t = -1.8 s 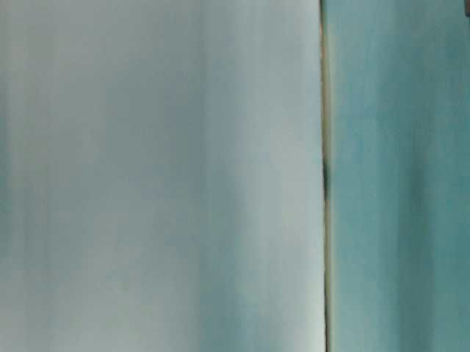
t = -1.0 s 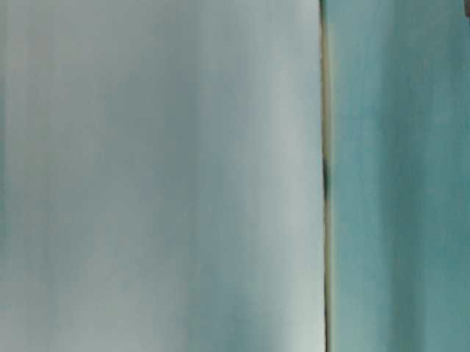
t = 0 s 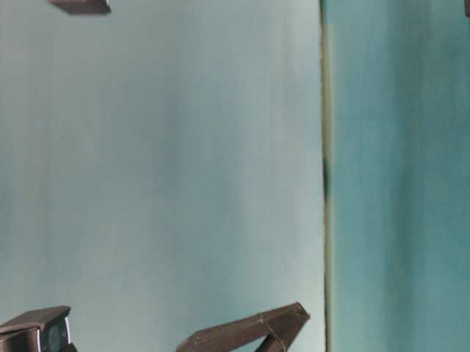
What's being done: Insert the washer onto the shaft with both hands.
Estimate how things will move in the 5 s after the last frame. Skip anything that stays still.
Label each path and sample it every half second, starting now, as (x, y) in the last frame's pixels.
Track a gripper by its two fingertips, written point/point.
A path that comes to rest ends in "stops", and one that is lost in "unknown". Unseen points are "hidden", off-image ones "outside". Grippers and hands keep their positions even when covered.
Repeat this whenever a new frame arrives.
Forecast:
left gripper: (308, 315)/(299, 304) (348, 331)/(321, 309) (414, 322)/(378, 302) (462, 319)/(434, 297) (469, 324)/(461, 298) (469, 319)/(466, 296) (469, 309)/(467, 290) (469, 308)/(469, 289) (469, 308)/(469, 289) (469, 310)/(469, 290) (469, 305)/(469, 295)
right gripper: outside outside outside (466, 0)/(426, 26) (469, 0)/(446, 23) (469, 0)/(452, 17) (469, 0)/(456, 12) (469, 0)/(461, 9) (469, 0)/(463, 11) (469, 0)/(465, 17) (469, 0)/(469, 14)

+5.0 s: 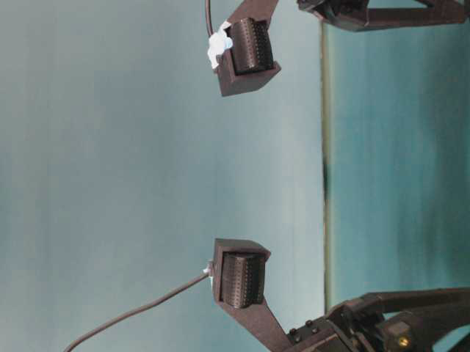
threaded metal shaft: hidden hidden hidden (425, 42) (369, 71) (338, 90) (325, 98) (315, 110) (306, 122) stops
silver ring washer: hidden hidden hidden (426, 258) (340, 208) (285, 194) (261, 194) (265, 186) (269, 178) (273, 167) (282, 155)
left gripper: (469, 305)/(469, 295) (468, 296)/(464, 288) (465, 287)/(459, 281) (430, 261)/(422, 257) (345, 209)/(338, 206) (292, 192)/(285, 191) (267, 190)/(262, 194) (270, 181)/(265, 185) (273, 172)/(269, 177) (277, 161)/(272, 166) (285, 148)/(281, 154)
right gripper: (469, 0)/(469, 14) (467, 6)/(461, 17) (464, 11)/(452, 21) (441, 26)/(426, 31) (386, 54)/(374, 53) (354, 78)/(344, 76) (340, 86)/(331, 84) (332, 99)/(323, 96) (324, 113)/(315, 108) (320, 116)/(312, 110) (320, 116)/(312, 110)

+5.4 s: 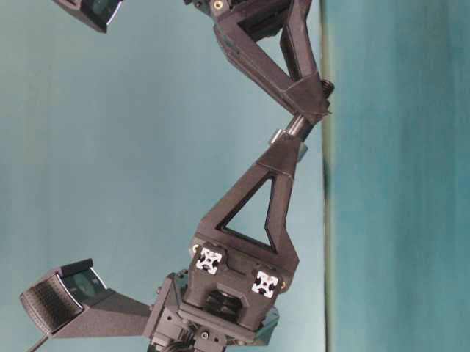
silver ring washer: (289, 145) (296, 139) (303, 134) (306, 131) (307, 130) (308, 128) (305, 132) stops
left gripper: (292, 138)/(288, 144) (301, 131)/(296, 137) (310, 124)/(304, 131) (312, 122)/(306, 129) (313, 120)/(307, 127) (314, 119)/(308, 125) (322, 123)/(305, 129) (322, 123)/(305, 129) (327, 125)/(305, 131) (319, 145)/(298, 148) (305, 171)/(286, 171)

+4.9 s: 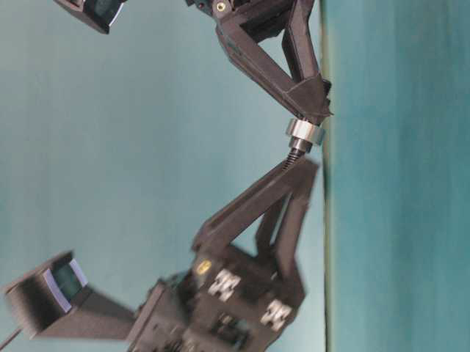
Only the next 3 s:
left gripper: (311, 161)/(292, 162) (276, 216)/(259, 209) (273, 220)/(256, 213) stops

